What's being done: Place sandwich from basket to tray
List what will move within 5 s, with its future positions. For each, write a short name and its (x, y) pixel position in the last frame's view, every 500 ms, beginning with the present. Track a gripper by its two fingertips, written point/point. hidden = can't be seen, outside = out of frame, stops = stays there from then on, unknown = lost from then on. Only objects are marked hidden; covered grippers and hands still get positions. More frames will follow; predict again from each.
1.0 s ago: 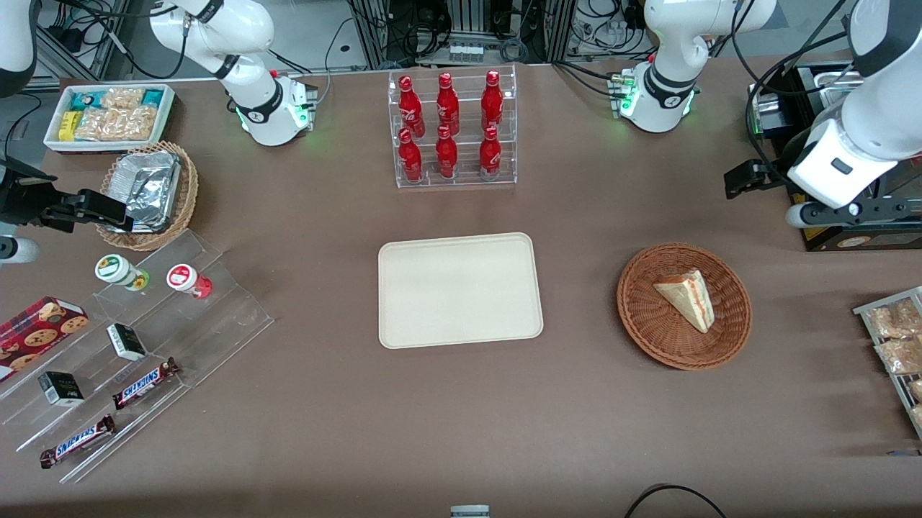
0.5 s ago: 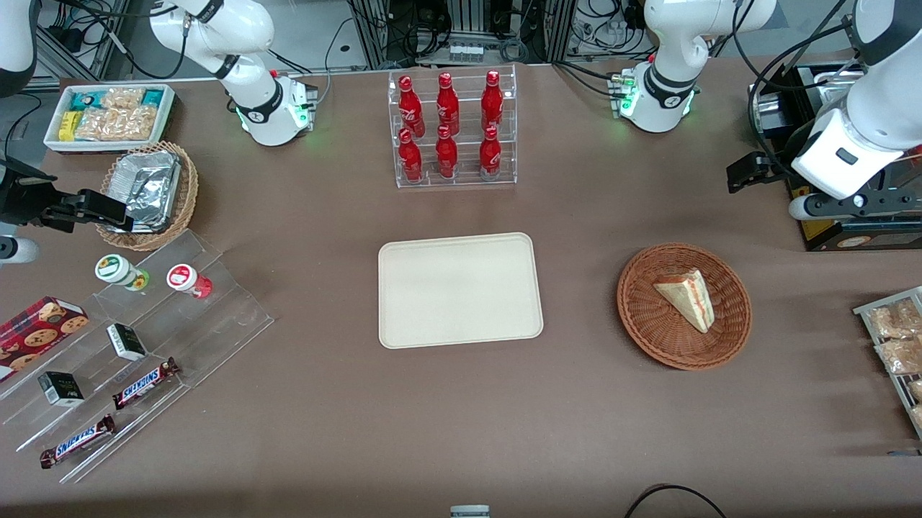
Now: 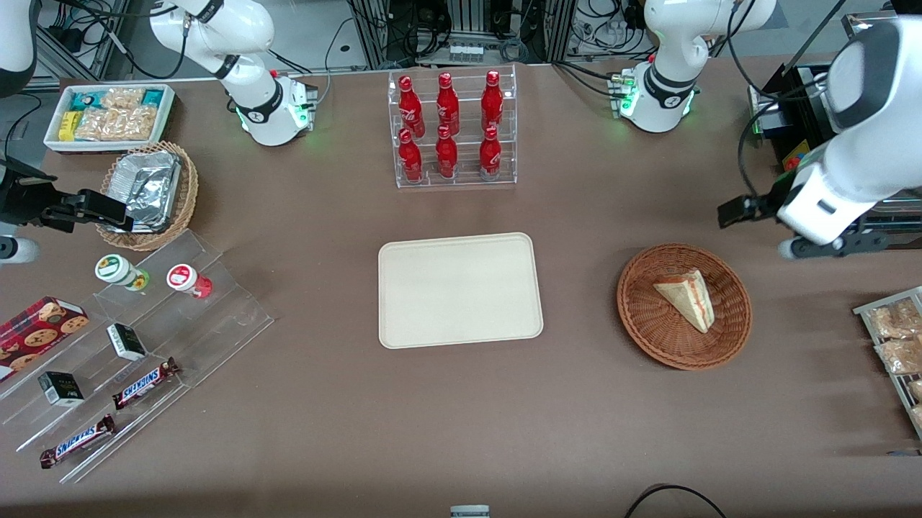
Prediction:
triangular sandwich: (687, 298) (687, 298) (687, 298) (687, 298) (688, 297) (693, 292) (699, 288) (687, 282) (624, 280) (553, 288) (517, 290)
gripper: (724, 222)/(776, 217) (698, 260)/(743, 252) (696, 282)/(731, 260) (689, 288)/(719, 263) (683, 291)/(710, 266) (678, 297)/(704, 273) (684, 287)/(697, 275) (698, 270)/(703, 265) (625, 261)/(632, 259) (541, 261)/(548, 260) (481, 264)/(487, 263)

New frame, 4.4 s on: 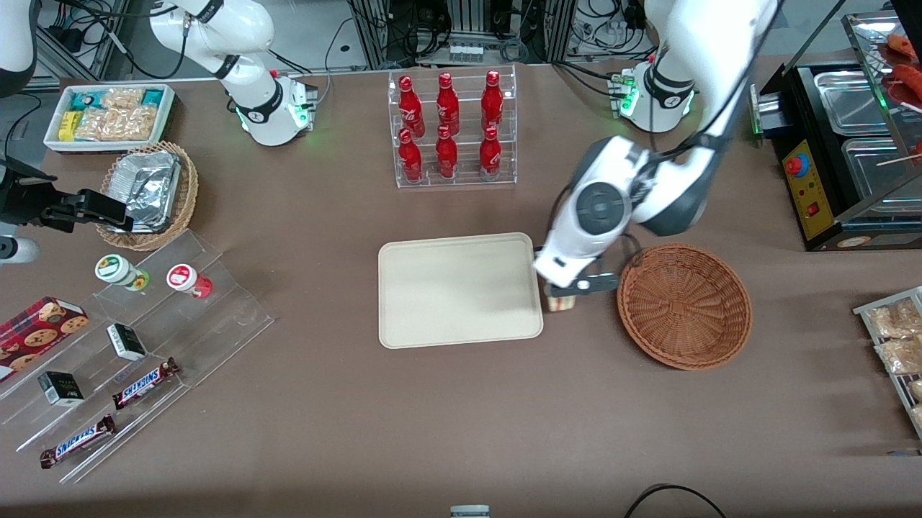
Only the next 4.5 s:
triangular sandwich: (560, 288) (525, 290) (489, 292) (461, 294) stops
gripper: (559, 260)/(565, 259) (493, 263)/(499, 262) (458, 271)/(464, 270) (459, 275)/(465, 274) (458, 278)/(467, 276) (440, 281)/(478, 274) (496, 288)/(542, 284) (569, 287)/(618, 288) (658, 262)/(709, 267) (709, 228)/(763, 230)

